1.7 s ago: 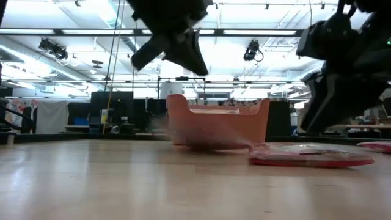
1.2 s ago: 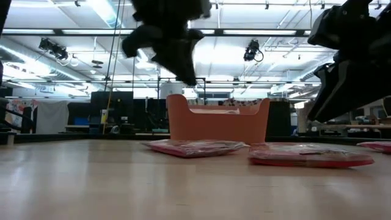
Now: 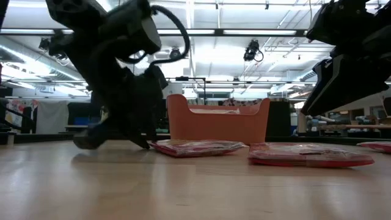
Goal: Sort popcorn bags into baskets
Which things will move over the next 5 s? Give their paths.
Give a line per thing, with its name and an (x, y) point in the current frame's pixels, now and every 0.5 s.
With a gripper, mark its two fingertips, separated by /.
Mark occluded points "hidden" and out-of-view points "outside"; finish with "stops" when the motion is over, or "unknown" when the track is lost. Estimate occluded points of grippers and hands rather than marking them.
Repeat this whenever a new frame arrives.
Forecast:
red popcorn bag: (198, 148) (207, 125) (216, 102) (226, 82) (207, 93) (204, 98) (209, 98) (213, 105) (218, 107) (224, 109) (224, 109)
robot's left gripper: (154, 143)/(147, 151) (169, 134)/(168, 134) (202, 74)/(202, 74) (209, 58)/(209, 58) (184, 77)/(184, 77) (176, 95)/(176, 95) (179, 98)/(179, 99) (184, 98)/(184, 99) (190, 97)/(190, 99) (204, 92)/(203, 93) (203, 77)/(200, 78)
robot's right gripper: (309, 114)/(303, 113) (309, 114)/(303, 113) (307, 113)/(302, 112) (306, 113)/(301, 111) (306, 113)/(301, 111) (299, 107)/(294, 106) (232, 86)/(235, 82) (226, 91)/(231, 83) (231, 105)/(235, 99) (229, 95)/(234, 90) (229, 93)/(230, 91)

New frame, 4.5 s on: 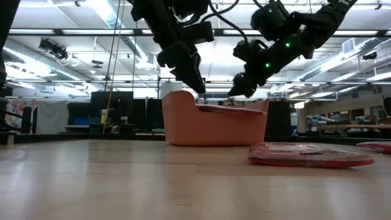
red popcorn bag: (224, 109) (224, 109) (222, 110) (217, 112) stops
red popcorn bag: (310, 156) (310, 156) (310, 156) (310, 156) (310, 156) (310, 156) (310, 156) (310, 156) (294, 155) (268, 155) (251, 155)
red popcorn bag: (386, 147) (386, 147) (386, 147) (386, 147) (386, 147) (386, 147) (386, 147) (366, 147) (333, 147) (298, 147) (275, 145)
robot's left gripper: (204, 92)/(203, 93) (203, 77)/(200, 78) (175, 52)/(172, 49) (159, 65)/(155, 62) (157, 67)/(154, 64) (169, 85)/(164, 83) (183, 91)/(180, 89) (183, 91)/(180, 89) (182, 93)/(180, 91) (180, 107)/(178, 106) (174, 106)/(171, 105)
robot's right gripper: (229, 95)/(234, 90) (229, 93)/(230, 91) (223, 109)/(226, 107) (216, 116)/(214, 110) (226, 89)/(226, 88) (315, 90)/(301, 87) outside outside (277, 110)/(278, 110) (271, 131)/(275, 128) (270, 153)/(273, 142)

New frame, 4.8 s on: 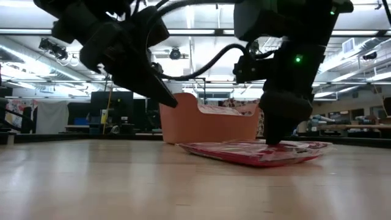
red popcorn bag: (278, 147) (270, 141) (263, 135) (237, 93) (211, 84) (208, 98) (211, 110) stops
robot's left gripper: (177, 105)/(173, 104) (165, 93)/(160, 92) (149, 84)/(144, 83) (152, 80)/(148, 78) (152, 80)/(148, 77) (152, 80)/(148, 78) (152, 81)/(148, 78) (147, 86)/(142, 83) (165, 108)/(161, 110) (176, 126)/(166, 144) (186, 134)/(179, 148)
robot's right gripper: (269, 147)/(272, 137) (273, 155)/(275, 147) (279, 142)/(279, 142) (253, 79)/(253, 79) (223, 82)/(223, 81) (216, 93)/(216, 92) (222, 93)/(222, 90) (213, 85)/(212, 84) (231, 64)/(229, 66) (241, 102)/(240, 102) (241, 98)/(240, 99)

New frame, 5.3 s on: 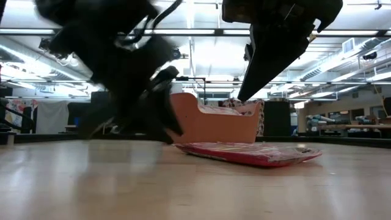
red popcorn bag: (250, 155) (253, 155) (256, 155) (259, 155) (256, 151) (244, 125) (226, 85) (223, 78) (220, 67) (214, 54) (211, 70)
robot's left gripper: (181, 136)/(173, 145) (190, 130)/(183, 137) (197, 152)/(191, 160) (196, 154)/(190, 162) (199, 152)/(194, 160) (193, 114)/(181, 127) (194, 84)/(188, 92) (203, 86)/(201, 88) (201, 85)/(201, 86) (203, 54)/(204, 55) (212, 71)/(211, 72)
robot's right gripper: (243, 98)/(242, 100) (299, 124)/(289, 121) (311, 128)/(287, 118) (315, 160)/(288, 143) (304, 163)/(292, 154) (274, 113)/(274, 113) (243, 34)/(243, 34) (230, 20)/(230, 20) (248, 29)/(246, 33) (280, 58)/(281, 57) (288, 64)/(289, 62)

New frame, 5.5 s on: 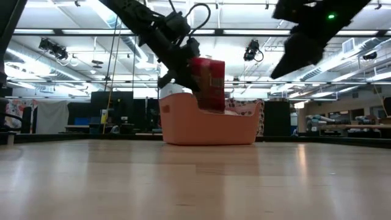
red popcorn bag: (207, 86) (200, 94) (208, 108) (211, 110) (214, 111) (216, 111) stops
robot's left gripper: (202, 89)/(201, 90) (194, 93)/(190, 98) (185, 91)/(181, 95) (183, 70)/(181, 73) (187, 67)/(184, 66) (188, 68)/(184, 66) (172, 68)/(168, 65) (156, 64)/(152, 59) (138, 66)/(134, 61) (119, 67)/(116, 62) (109, 61)/(106, 55)
robot's right gripper: (273, 78)/(274, 75) (228, 87)/(230, 86) (213, 118)/(216, 116) (201, 100)/(204, 101) (218, 111)/(222, 111) (216, 94)/(220, 95) (234, 83)/(237, 86) (259, 76)/(260, 80) (275, 69)/(276, 74) (285, 55)/(284, 61) (295, 60)/(294, 66)

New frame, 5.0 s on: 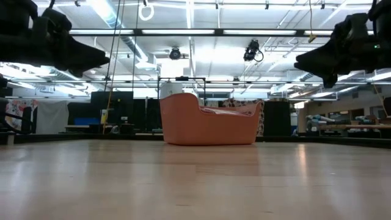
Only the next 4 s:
robot's right gripper: (295, 60)/(294, 66) (300, 48)/(297, 56) stops

